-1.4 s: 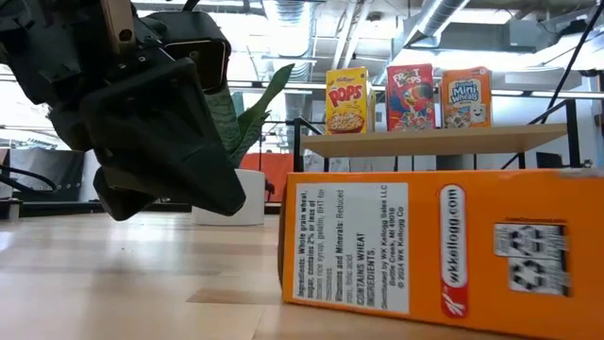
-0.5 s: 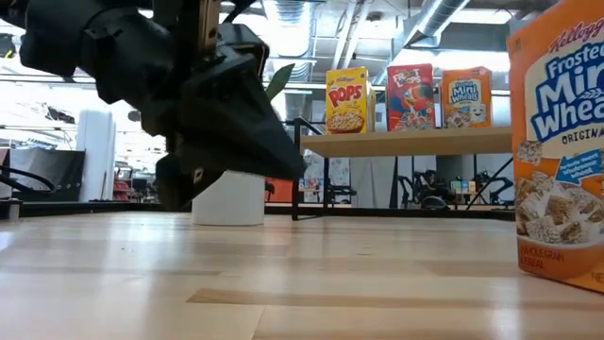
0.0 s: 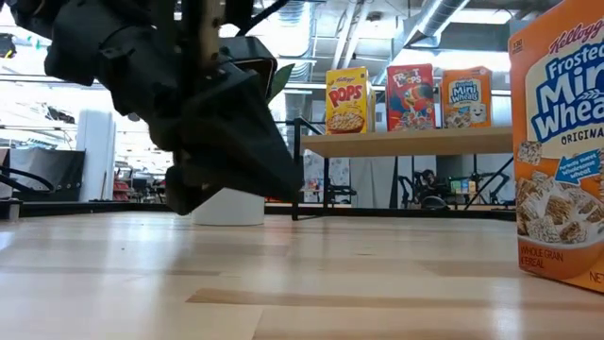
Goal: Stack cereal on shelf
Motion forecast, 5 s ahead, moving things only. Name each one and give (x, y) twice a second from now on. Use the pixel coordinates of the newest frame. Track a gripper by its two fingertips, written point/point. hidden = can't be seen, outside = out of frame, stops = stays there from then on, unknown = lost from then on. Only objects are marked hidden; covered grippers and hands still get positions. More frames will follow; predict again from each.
orange Mini-Wheats cereal box: (579, 146) (579, 146) (579, 146) (579, 146) (581, 147) (565, 131) (521, 90) (477, 50) (465, 51) (469, 59) (494, 86)
robot's left gripper: (297, 174)/(299, 169) (264, 211)/(276, 170) (222, 242)/(243, 187) (215, 245)/(237, 192) (214, 246)/(236, 195) (214, 247)/(236, 195) (215, 245)/(239, 190) (224, 236)/(250, 176) (223, 236)/(251, 175) (226, 235)/(256, 175) (231, 233)/(262, 175)
robot's right gripper: outside outside outside outside outside/(525, 25) outside/(552, 28) outside/(501, 9) outside/(474, 10) (471, 29)/(470, 36) (475, 30)/(475, 37) (500, 55)/(499, 61)

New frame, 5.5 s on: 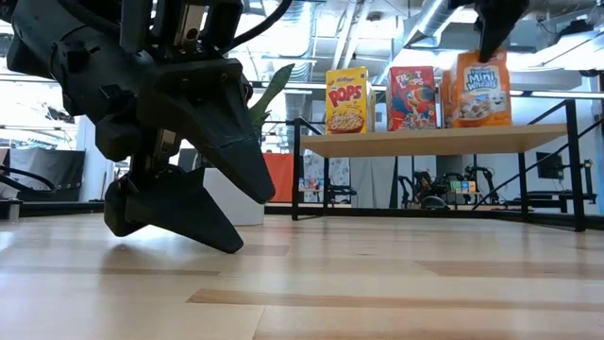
orange Mini-Wheats cereal box: (481, 89) (474, 91) (473, 92) (478, 91) (480, 91) (480, 91) (478, 91) (473, 92) (470, 92) stops
robot's left gripper: (238, 233)/(270, 177) (237, 233)/(269, 177) (238, 233)/(270, 176) (238, 232)/(270, 176) (240, 231)/(273, 176) (241, 232)/(274, 177) (244, 231)/(277, 179) (246, 230)/(280, 179) (246, 230)/(280, 178) (284, 74)/(297, 0) outside
robot's right gripper: (482, 65)/(480, 69) (475, 72)/(475, 75) (475, 73)/(475, 77) (470, 58)/(470, 64) (466, 47)/(466, 54) (503, 23)/(504, 25) (517, 61)/(517, 62) (500, 73)/(500, 74) (496, 76)/(497, 77) outside (512, 18)/(512, 20)

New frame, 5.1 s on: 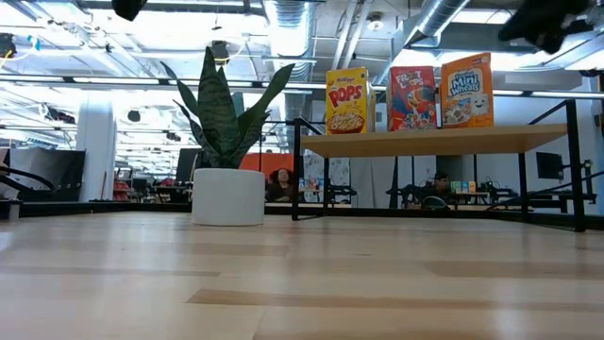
robot's left gripper: outside (203, 4)/outside (201, 10)/outside outside outside (91, 14)/outside (81, 52)/outside (95, 64)/(66, 15) stops
robot's right gripper: (503, 32)/(503, 36) (490, 57)/(490, 58) (492, 62)/(492, 63) outside outside (531, 3)/(525, 10) (522, 47)/(516, 54) (516, 55)/(511, 61) stops

